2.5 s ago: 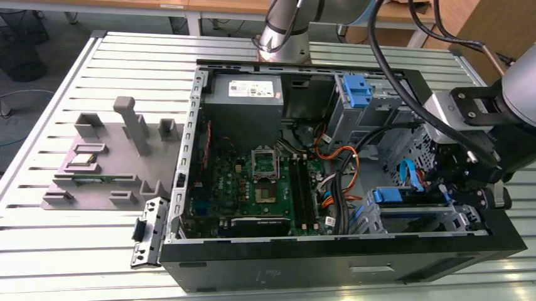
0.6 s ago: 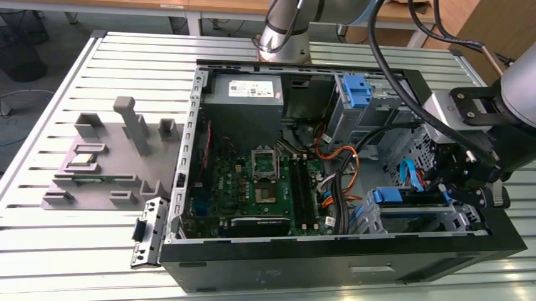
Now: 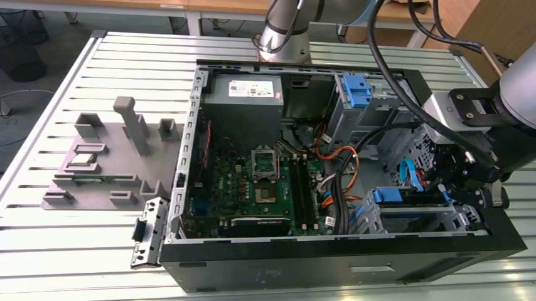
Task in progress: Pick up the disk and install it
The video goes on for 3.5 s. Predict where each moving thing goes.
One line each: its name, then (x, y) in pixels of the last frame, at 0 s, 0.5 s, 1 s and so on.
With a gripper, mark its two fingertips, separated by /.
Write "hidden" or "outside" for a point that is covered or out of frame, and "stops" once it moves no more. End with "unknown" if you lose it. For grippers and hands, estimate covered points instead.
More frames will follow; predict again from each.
gripper: (436, 179)/(440, 188) (436, 178)/(439, 188) (439, 175)/(443, 185) (443, 171)/(447, 180) (446, 168)/(450, 177) (447, 171)/(452, 180) (441, 171)/(445, 181) (441, 172)/(446, 182)

